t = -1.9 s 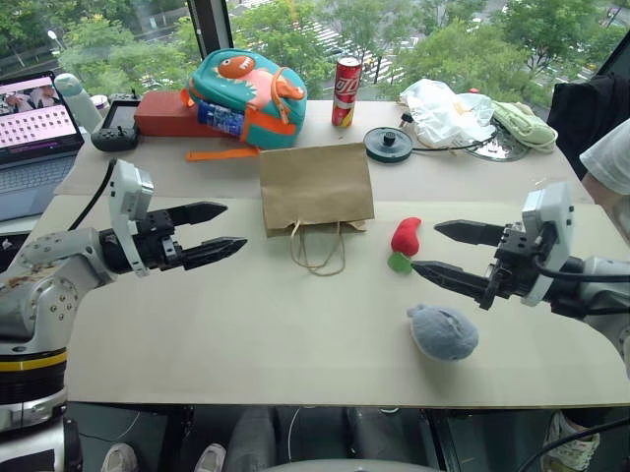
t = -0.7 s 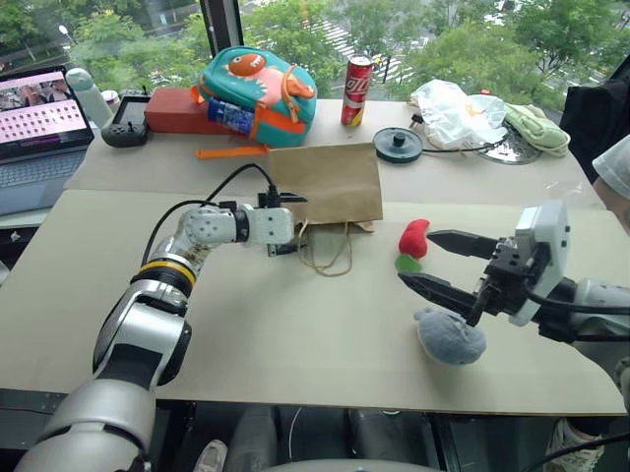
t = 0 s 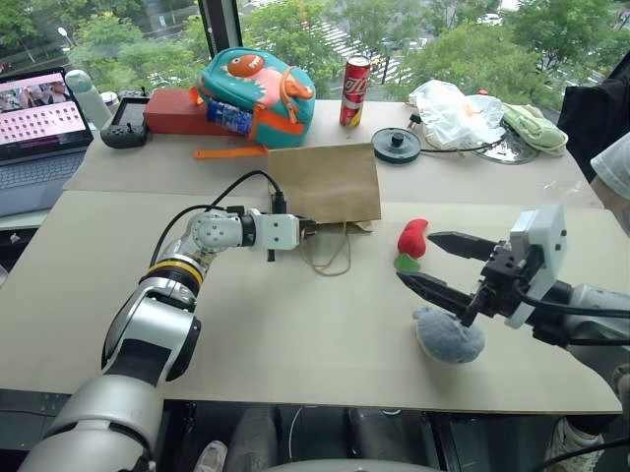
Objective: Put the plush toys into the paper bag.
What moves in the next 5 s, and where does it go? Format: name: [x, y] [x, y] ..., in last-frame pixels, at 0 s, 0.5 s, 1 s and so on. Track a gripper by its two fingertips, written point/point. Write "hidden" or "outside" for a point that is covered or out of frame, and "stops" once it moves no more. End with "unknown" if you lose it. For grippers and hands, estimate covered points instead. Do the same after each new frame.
brown paper bag: [322, 191] [325, 192] [322, 215] [323, 218] [325, 214] [328, 215] [327, 212] [333, 208] stops
gray-blue plush toy: [446, 333] [446, 333] [446, 333] [446, 333] [446, 333] [446, 333] [446, 333] [446, 333] [446, 333] [442, 338] [435, 326]
left gripper: [319, 225]/[318, 231] [317, 221]/[316, 224] [310, 241]/[310, 244] [312, 239]/[312, 241] [317, 218]/[317, 222] [318, 205]/[318, 209] [314, 178]/[314, 181] [317, 180]/[317, 183] [318, 180]/[318, 183] [318, 183]/[318, 186] [317, 186]/[317, 190]
right gripper: [427, 236]/[396, 273] [422, 237]/[391, 273] [402, 265]/[370, 293] [368, 268]/[358, 276] [347, 247]/[344, 251] [334, 256]/[331, 260] [334, 256]/[331, 260] [364, 247]/[361, 250] [429, 276]/[413, 287] [436, 304]/[414, 327] [431, 309]/[414, 325]

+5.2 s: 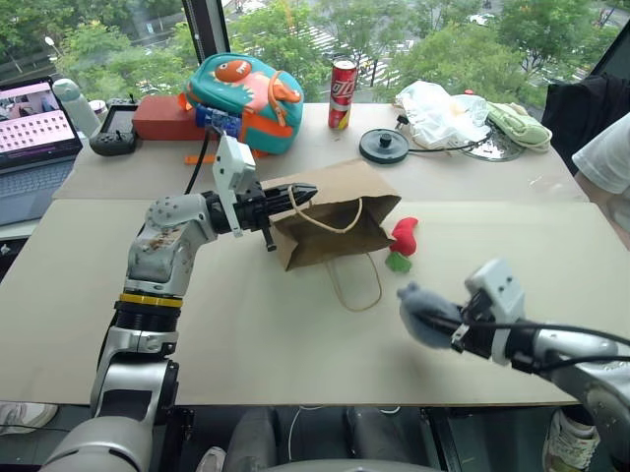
gray-blue plush toy: [431, 318] [390, 264] [339, 227] [338, 214] [339, 212] [340, 214] stops
red chili plush toy: [403, 243] [403, 243] [403, 243] hidden [403, 241] [405, 239] [406, 235] [413, 222] [379, 226] [345, 229] [319, 228]
right gripper: [425, 304]/[413, 314] [384, 251]/[373, 259] [332, 212]/[322, 219] [335, 205]/[319, 218] [355, 208]/[335, 225] [386, 216]/[364, 238] [410, 222]/[391, 245] [413, 218]/[407, 225] [382, 221]/[376, 231] [351, 224]/[345, 237] [323, 222]/[314, 237]

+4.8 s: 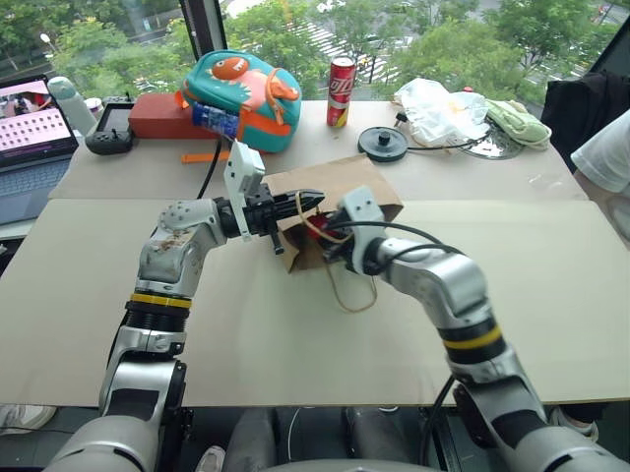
brown paper bag: [334, 211] [333, 205] [337, 208] [338, 211] [337, 211] [343, 205] [349, 226] [353, 231] stops
gray-blue plush toy: [344, 216] hidden [348, 216] [348, 216] [348, 216] [351, 208] hidden hidden [359, 234] [359, 234] hidden
red chili plush toy: [322, 229] [315, 227] [319, 233] [320, 236] [321, 235] [331, 225] [334, 222] stops
left gripper: [325, 194]/[325, 198] [328, 190]/[328, 194] [329, 192]/[329, 196] [329, 193]/[329, 197] [329, 193]/[329, 197] [331, 180]/[331, 184] [330, 171]/[329, 176] [327, 169]/[331, 173] [296, 183]/[307, 191] [279, 200]/[294, 215] [285, 212]/[299, 235]
right gripper: [326, 222]/[319, 236] [319, 221]/[306, 239] [339, 247]/[319, 270] [344, 270]/[330, 285] [342, 278]/[338, 283] [354, 255]/[351, 259] [367, 225]/[364, 228] [380, 199]/[366, 209] [405, 183]/[382, 219] [399, 199]/[383, 239] [374, 221]/[365, 243]

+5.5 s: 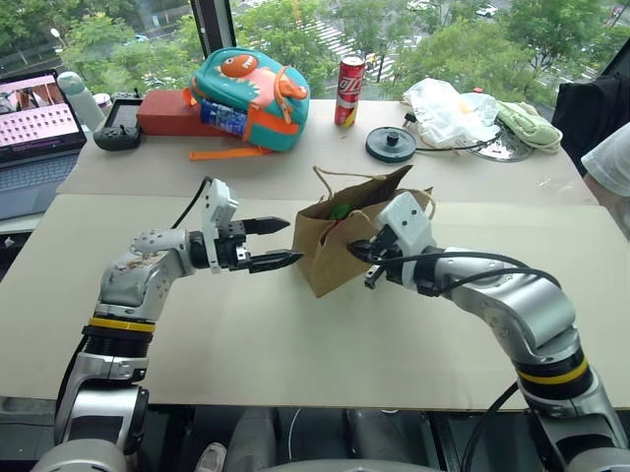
brown paper bag: [356, 231] [359, 232] [362, 233] [365, 233] [368, 232] [368, 227] [354, 254] [338, 288] stops
red chili plush toy: [338, 225] hidden hidden hidden hidden hidden hidden hidden hidden [314, 275] [314, 275]
left gripper: [290, 223]/[303, 255] [302, 227]/[317, 253] [311, 227]/[328, 248] [324, 233]/[333, 241] [332, 234]/[335, 237] [324, 229]/[327, 231] [309, 248]/[311, 252] [292, 274]/[294, 278] [285, 267]/[295, 284] [268, 254]/[273, 289] [233, 226]/[232, 260]
right gripper: [349, 244]/[346, 247] [343, 243]/[340, 246] [340, 242]/[337, 245] [339, 241]/[336, 244] [348, 242]/[345, 245] [422, 232]/[419, 235] [442, 232]/[440, 235] [445, 235]/[443, 238] [439, 244]/[437, 247] [441, 250]/[439, 253] [440, 249]/[438, 252]

